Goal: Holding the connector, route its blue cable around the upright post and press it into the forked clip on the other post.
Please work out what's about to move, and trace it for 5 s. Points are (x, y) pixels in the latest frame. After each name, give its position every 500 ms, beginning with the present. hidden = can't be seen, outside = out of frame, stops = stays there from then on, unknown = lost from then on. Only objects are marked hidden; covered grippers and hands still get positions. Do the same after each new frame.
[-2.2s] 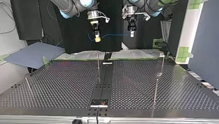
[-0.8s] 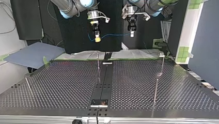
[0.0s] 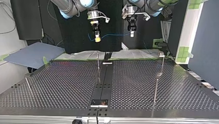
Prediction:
blue cable with connector: (123, 35) (123, 35) (123, 35) (123, 35) (123, 35) (123, 35) (123, 34) (124, 32) (124, 32) (125, 31) (125, 34)
robot's left gripper: (132, 36) (132, 36) (132, 36) (132, 36) (132, 36) (132, 36) (132, 36) (133, 35) (136, 30) (135, 32) (135, 35)
robot's right gripper: (98, 39) (98, 39) (98, 39) (98, 39) (98, 39) (98, 39) (98, 40) (98, 39) (106, 32) (105, 33) (102, 40)

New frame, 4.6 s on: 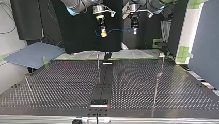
blue cable with connector: (125, 31) (125, 35) (125, 40) (127, 47) (132, 55) (141, 64) (147, 75) (147, 83) (145, 89) (141, 89) (140, 86)
robot's left gripper: (135, 33) (135, 36) (136, 41) (139, 49) (151, 57) (170, 69) (182, 82) (184, 93) (183, 96) (170, 92) (167, 89)
robot's right gripper: (104, 34) (102, 42) (101, 47) (98, 52) (100, 60) (104, 68) (103, 76) (107, 81) (105, 86) (104, 85) (105, 82)

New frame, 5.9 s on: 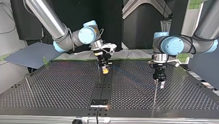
blue cable with connector: (139, 80) (135, 78) (131, 77) (129, 76) (129, 72) (128, 65) (128, 62) (128, 63) (128, 64) (130, 62) (130, 61)
robot's left gripper: (160, 85) (156, 83) (155, 83) (154, 83) (154, 83) (154, 82) (152, 82) stops
robot's right gripper: (106, 69) (100, 66) (89, 61) (85, 56) (83, 49) (83, 39) (84, 34) (86, 35) (88, 33) (87, 35) (84, 34)

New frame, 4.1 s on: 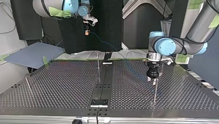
blue cable with connector: (128, 64) (130, 62) (130, 61) (131, 60) (132, 59) stops
robot's left gripper: (152, 82) (152, 82) (152, 82) (152, 82) (153, 82) (154, 82) (154, 78) (160, 68) (170, 71) (182, 78) (177, 83)
robot's right gripper: (88, 32) (87, 35) (83, 33) (77, 40) (79, 42) stops

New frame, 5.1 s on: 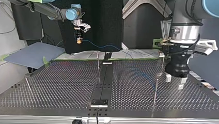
robot's left gripper: (175, 84) (171, 82) (163, 75) (163, 74) (166, 69) (165, 68) (169, 66) (170, 66) (168, 68) (170, 72) (156, 70)

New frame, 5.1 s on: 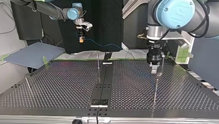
robot's left gripper: (154, 69) (140, 63) (138, 65) (144, 70) (146, 74) (147, 76) (147, 79) (151, 81) (152, 80) (147, 75) (143, 70)

